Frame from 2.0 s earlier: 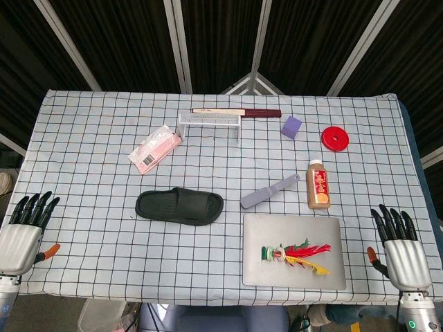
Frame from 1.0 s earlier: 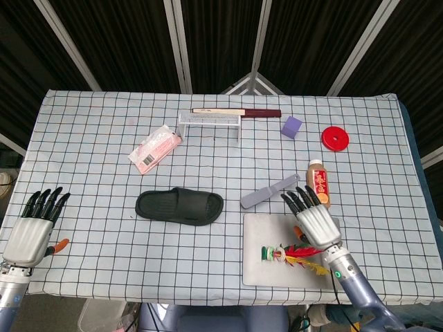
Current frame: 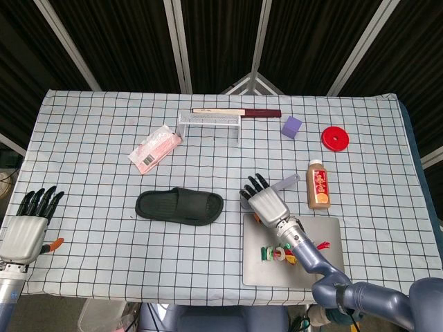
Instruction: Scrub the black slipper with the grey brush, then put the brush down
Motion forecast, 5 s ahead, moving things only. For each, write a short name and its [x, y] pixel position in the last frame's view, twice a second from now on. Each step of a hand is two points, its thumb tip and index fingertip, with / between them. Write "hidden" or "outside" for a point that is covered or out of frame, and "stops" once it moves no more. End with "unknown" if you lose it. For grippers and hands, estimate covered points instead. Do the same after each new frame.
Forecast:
grey brush: [269, 192] [269, 192] [269, 192] [272, 192] [274, 190] [278, 186] [278, 184] [267, 185] [251, 186] [231, 192] [216, 198]
colourful feather shuttlecock: [293, 255] [293, 254] [293, 254] [293, 254] [293, 253] [292, 252] [291, 250] [291, 243] stops
left robot hand: [63, 239]/[64, 192] [62, 239]/[63, 192] [63, 239]/[63, 192] [63, 239]/[64, 193] [64, 241]/[66, 194] [80, 241]/[91, 204] [108, 226]/[125, 197] [140, 227]/[160, 204] [139, 228]/[158, 208] stops
right robot hand: [255, 214]/[240, 192] [255, 213]/[241, 192] [257, 211]/[244, 192] [258, 210]/[247, 192] [260, 208]/[247, 189] [262, 205]/[250, 185] [260, 201]/[250, 182] [248, 201]/[239, 181] [232, 201]/[224, 182] [213, 208]/[204, 189] [200, 216]/[189, 197]

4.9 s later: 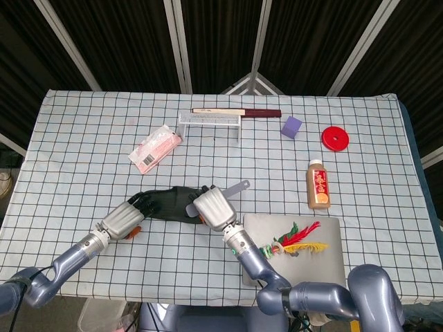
grey brush: [217, 199] [213, 197] [218, 195] [219, 198] [214, 210] [216, 207] [222, 200] [230, 193] [236, 189] [251, 190] [276, 186]
black slipper: [177, 205] [181, 204] [181, 204] [181, 205] [182, 205] [183, 206] [183, 205] [183, 203] [183, 207] [183, 211] [184, 212]
left robot hand: [141, 228]/[157, 208] [143, 227]/[159, 207] [144, 227]/[161, 208] [146, 227]/[162, 208] [146, 228]/[163, 209] [146, 230]/[164, 211] [147, 229]/[165, 210] [149, 229]/[167, 210] [147, 233]/[166, 214] [132, 248]/[156, 217] [108, 243]/[126, 202]
right robot hand: [201, 216]/[190, 196] [196, 216]/[185, 199] [201, 213]/[191, 193] [200, 215]/[190, 195] [193, 222]/[182, 204] [195, 220]/[184, 201] [200, 213]/[191, 193] [205, 207]/[197, 186] [210, 203]/[202, 184] [223, 203]/[216, 184] [250, 195]/[243, 176]

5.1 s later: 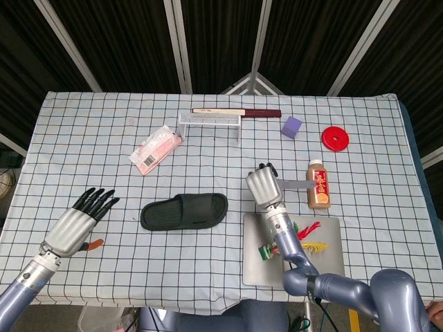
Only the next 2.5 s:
grey brush: [281, 185] [293, 191] [291, 196] [290, 190] [285, 181] [285, 181]
left robot hand: [103, 241]/[119, 199] [92, 240]/[103, 196] [92, 239]/[102, 194] [89, 243]/[96, 197] [90, 246]/[96, 201] [71, 239]/[71, 193]
right robot hand: [255, 194]/[248, 174] [266, 199]/[260, 178] [264, 203]/[258, 172] [263, 201]/[253, 177] [264, 200]/[252, 173] [322, 231]/[321, 195]

